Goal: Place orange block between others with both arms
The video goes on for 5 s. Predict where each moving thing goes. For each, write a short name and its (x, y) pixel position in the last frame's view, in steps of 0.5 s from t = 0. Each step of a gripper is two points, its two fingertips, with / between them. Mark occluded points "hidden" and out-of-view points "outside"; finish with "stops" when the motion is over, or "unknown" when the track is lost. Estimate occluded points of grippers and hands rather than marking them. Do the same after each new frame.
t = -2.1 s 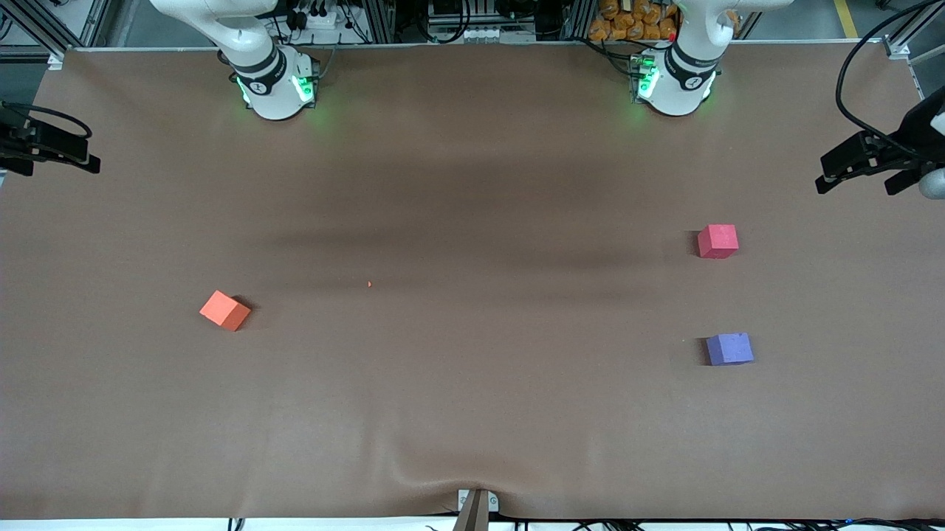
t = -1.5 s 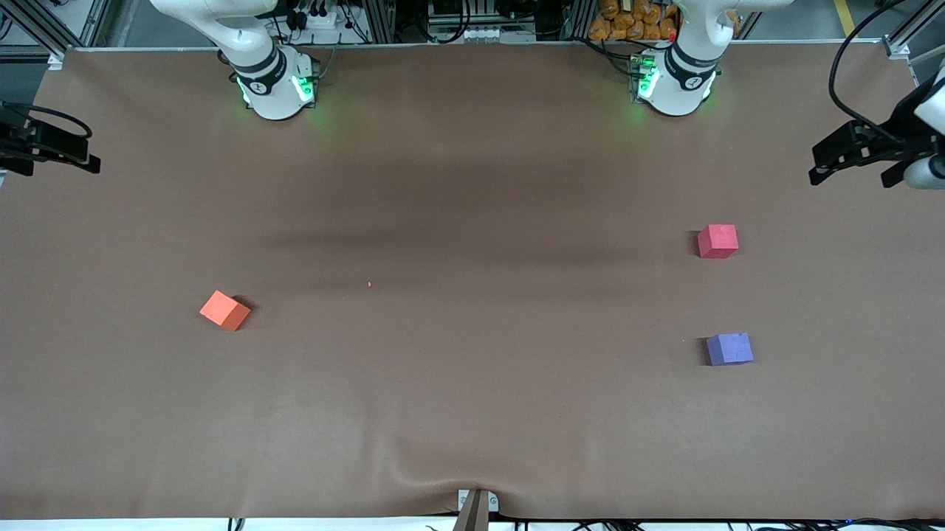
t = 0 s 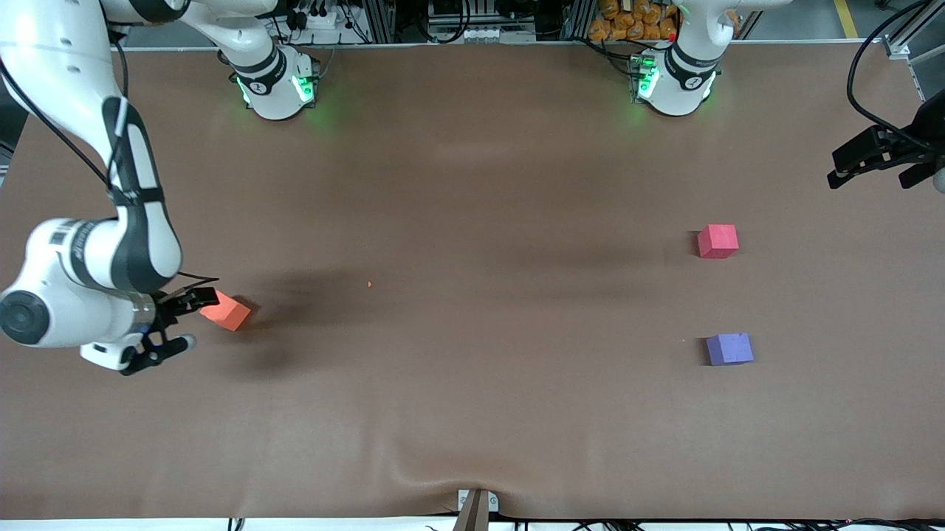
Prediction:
orange block: (226, 310) (226, 310) (226, 310) (227, 310) (227, 308) (227, 307) (267, 301) (318, 294) (369, 287) (431, 267) (476, 251)
robot's left gripper: (832, 184)/(898, 182) (833, 183)/(899, 182) (835, 186)/(901, 185) (829, 198)/(895, 196) (827, 201)/(891, 199) stops
robot's right gripper: (174, 317)/(213, 300) (201, 327)/(233, 303) (216, 326)/(242, 298) (221, 322)/(246, 294) (222, 320)/(245, 290) (228, 321)/(240, 300) (221, 330)/(234, 309) (263, 332)/(281, 314) (352, 303)/(375, 292) (435, 274)/(458, 269) (472, 257)/(493, 255)

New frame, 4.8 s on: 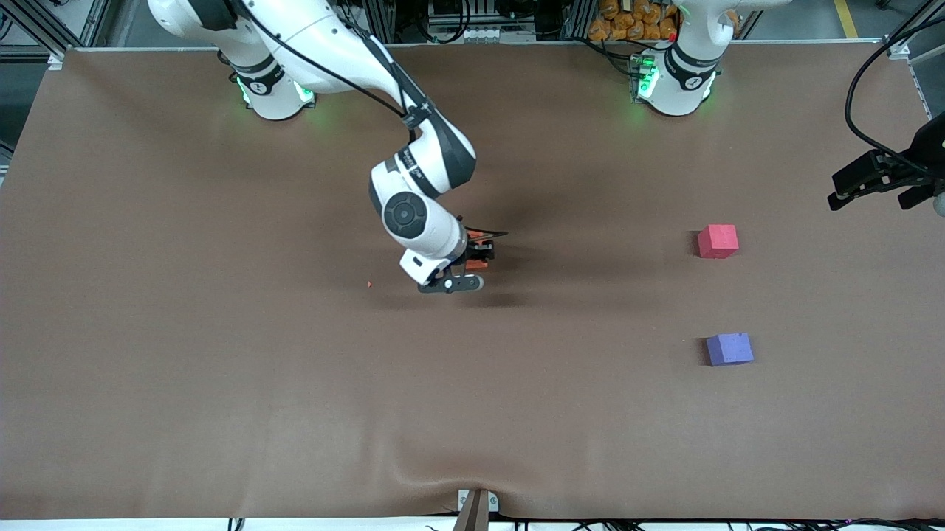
robot's left gripper: (833, 205)/(898, 203) (832, 207)/(897, 206) (832, 207)/(897, 206) (831, 208)/(896, 206) (823, 208)/(888, 208) (725, 223)/(785, 226) (589, 243)/(641, 248) (524, 246)/(569, 257) (483, 247)/(522, 261) (481, 245)/(519, 257) (475, 238)/(513, 248)
robot's right gripper: (464, 260)/(485, 258) (479, 256)/(502, 254) (469, 263)/(507, 260) (403, 264)/(445, 263) (269, 219)/(317, 222) (137, 177)/(192, 173) (51, 169)/(111, 165) (21, 179)/(82, 176) (58, 200)/(116, 194) (57, 199)/(116, 194) (49, 190)/(113, 184)

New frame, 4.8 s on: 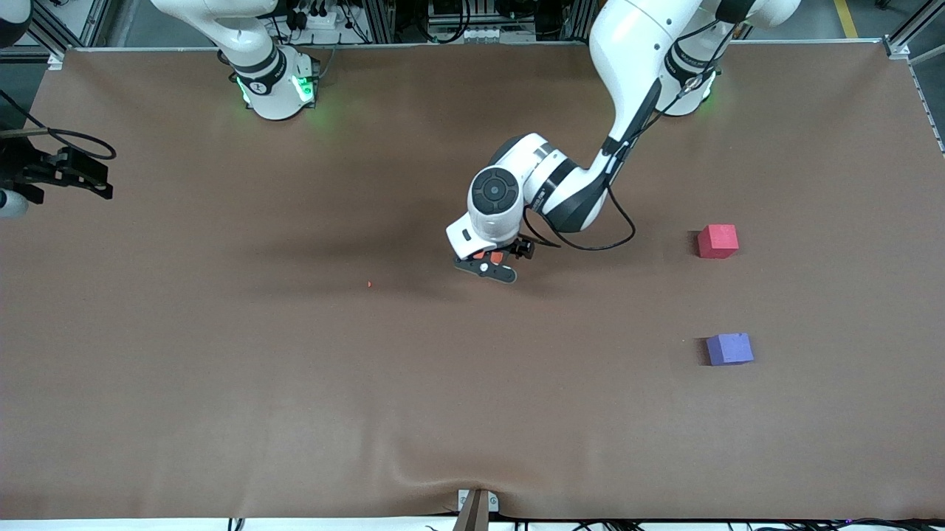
orange block: (490, 251) (492, 251) (495, 252) (523, 260) (636, 293) (726, 286) (736, 291) (727, 299) stops
robot's left gripper: (478, 242)/(516, 252) (472, 241)/(510, 249) (474, 245)/(505, 250) (500, 262)/(523, 262) (632, 291)/(658, 288) (724, 277)/(749, 274) (729, 290)/(752, 288) (719, 296)/(741, 295) (716, 297)/(738, 296) (717, 298)/(746, 297) (761, 300)/(808, 297)
robot's right gripper: (45, 197)/(108, 192) (51, 184)/(114, 178) (50, 178)/(114, 171) (57, 178)/(118, 170) (57, 176)/(118, 169) (56, 177)/(118, 170) (55, 177)/(117, 170) (57, 175)/(118, 168) (50, 171)/(111, 165) stops

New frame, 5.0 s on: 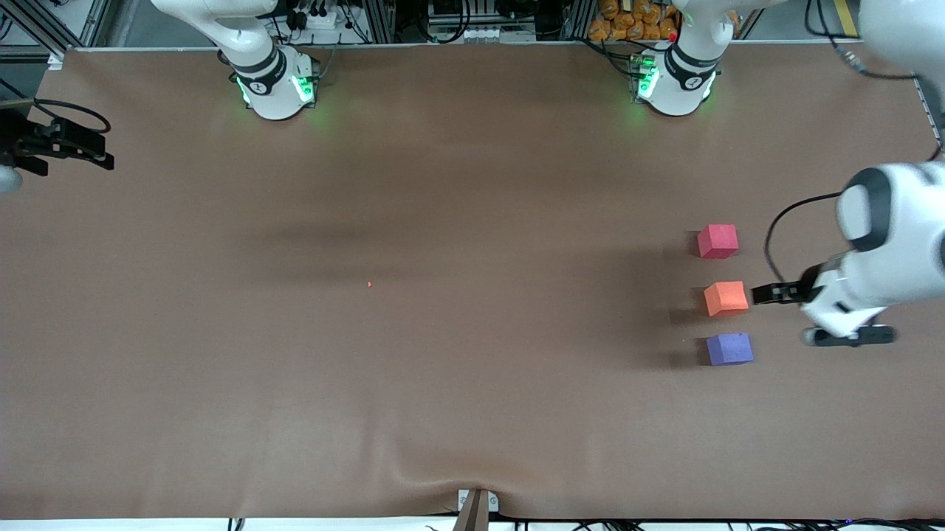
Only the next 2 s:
robot's left gripper: (758, 300)/(804, 297) (822, 282)/(880, 277) (857, 227)/(923, 222) (877, 196)/outside (890, 181)/outside

